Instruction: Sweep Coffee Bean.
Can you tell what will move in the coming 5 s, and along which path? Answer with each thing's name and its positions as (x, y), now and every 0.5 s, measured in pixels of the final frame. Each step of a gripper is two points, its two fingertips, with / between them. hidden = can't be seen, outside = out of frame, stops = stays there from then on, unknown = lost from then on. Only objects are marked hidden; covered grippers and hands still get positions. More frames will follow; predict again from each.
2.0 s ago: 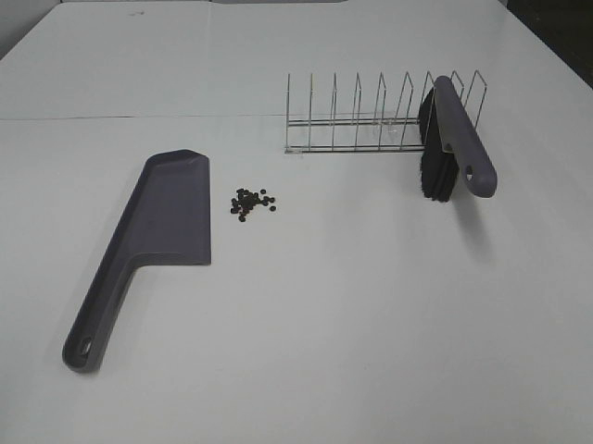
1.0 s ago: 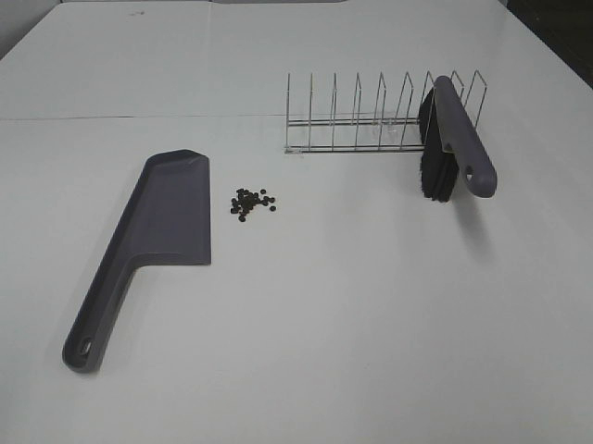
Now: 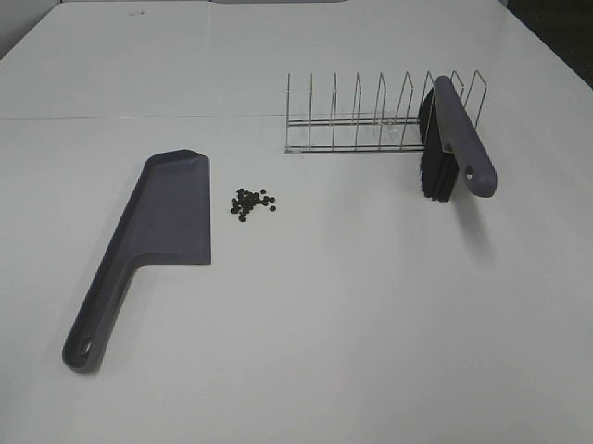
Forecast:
left gripper: outside outside outside outside outside outside outside outside (62, 283)/(128, 282) (76, 293)/(127, 293) (94, 305)/(126, 307)

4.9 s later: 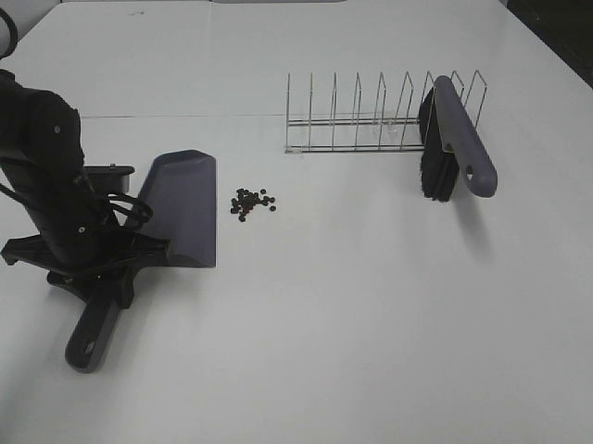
dark grey dustpan: (155, 242) (154, 241) (147, 216) (142, 201) (141, 202) (141, 203) (141, 203) (141, 204) (141, 205) (141, 206) (139, 222)
grey brush with black bristles: (452, 142) (452, 142) (452, 142) (452, 142) (452, 142) (452, 142) (452, 142) (452, 142) (461, 131) (480, 71) (507, 17)
left gripper: (94, 305)/(126, 307) (94, 305)/(126, 307) (84, 280)/(118, 282) (76, 266)/(111, 268) (74, 265)/(109, 268) (74, 265)/(109, 268) (74, 265)/(109, 268) (74, 265)/(109, 267) (74, 265)/(109, 267) (74, 265)/(109, 267) (70, 279)/(107, 282)
right gripper: outside outside outside outside outside (506, 39)/(562, 39) (454, 68)/(503, 66) (437, 107)/(473, 105) (441, 115)/(471, 111) (453, 55)/(483, 49) outside

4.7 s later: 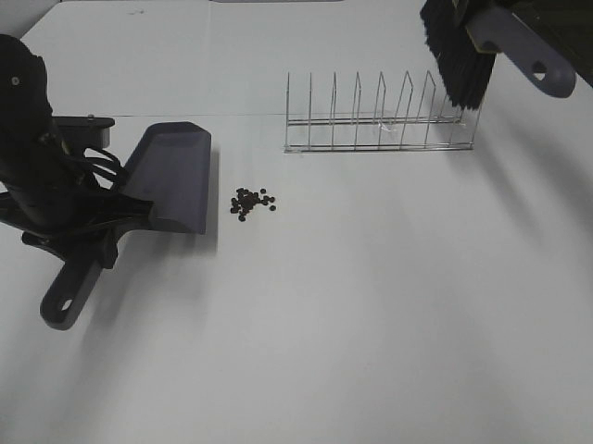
dark grey dustpan: (141, 206) (137, 231) (145, 250) (157, 253) (158, 254) stops
grey brush with black bristles: (487, 41) (517, 5) (440, 113) (388, 205) (353, 212) (303, 184) (254, 155) (392, 100) (515, 65) (521, 128) (497, 167)
dark coffee beans: (250, 203) (250, 203) (250, 203) (250, 203) (241, 205) (205, 215) (170, 225) stops
left gripper: (73, 265)/(108, 267) (69, 286)/(106, 290) (79, 314)/(114, 316) (92, 318)/(126, 322) (93, 319)/(127, 322) (93, 320)/(127, 324) stops
right gripper: (459, 24)/(489, 17) outside (389, 92)/(426, 81) (344, 190)/(372, 179) (308, 195)/(336, 185) (259, 172)/(287, 160) (209, 148)/(237, 135) (346, 86)/(381, 74) (470, 45)/(511, 33) (486, 113)/(522, 101) (461, 150)/(494, 139)

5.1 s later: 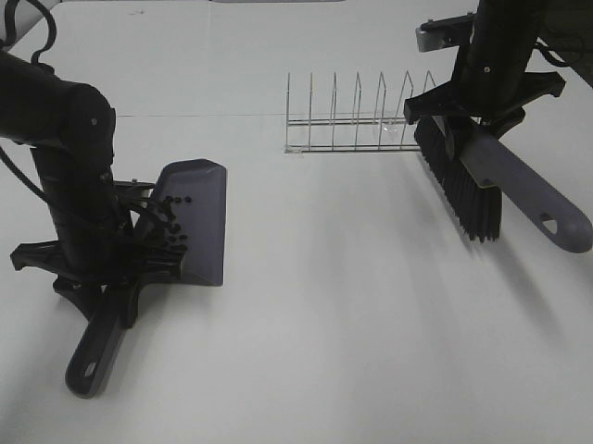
grey brush with black bristles: (489, 176) (485, 168) (482, 164) (490, 170) (476, 166) (464, 139) (479, 132) (496, 134) (504, 152) (503, 162) (504, 165)
right gripper: (452, 159)/(485, 148) (452, 152)/(484, 143) (450, 150)/(482, 142) (460, 158)/(492, 149) (447, 152)/(477, 145) (439, 124)/(470, 118) (451, 117)/(482, 109) (463, 119)/(495, 108) (473, 136)/(505, 125) (470, 149)/(502, 139) (472, 152)/(503, 141)

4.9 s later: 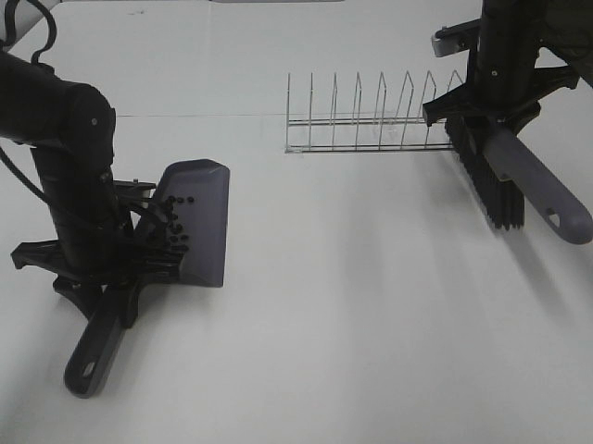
dark grey dustpan: (159, 258) (159, 258) (159, 258) (159, 258) (159, 258) (159, 258) (177, 233) (199, 241) (211, 241) stops
grey brush with black bristles: (510, 166) (489, 162) (483, 152) (479, 142) (473, 131) (454, 141) stops
dark coffee beans: (170, 225) (170, 225) (170, 225) (170, 225) (170, 225) (170, 225) (183, 203) (206, 213) (218, 214) stops
left gripper: (93, 322)/(128, 327) (93, 322)/(128, 327) (93, 322)/(128, 327) (93, 322)/(128, 327) (93, 322)/(128, 327) (93, 322)/(128, 327) (113, 298)/(147, 302) (137, 305)/(171, 309) (145, 294)/(194, 298) (121, 234)/(186, 241) (35, 121)/(109, 128)
right gripper: (477, 154)/(509, 142) (457, 147)/(489, 138) (454, 137)/(485, 129) (451, 128)/(483, 120) (448, 116)/(479, 110) (434, 114)/(480, 114) (438, 101)/(496, 93) (440, 98)/(502, 89) (435, 94)/(498, 87) (442, 55)/(510, 51) (500, 108)/(573, 104)

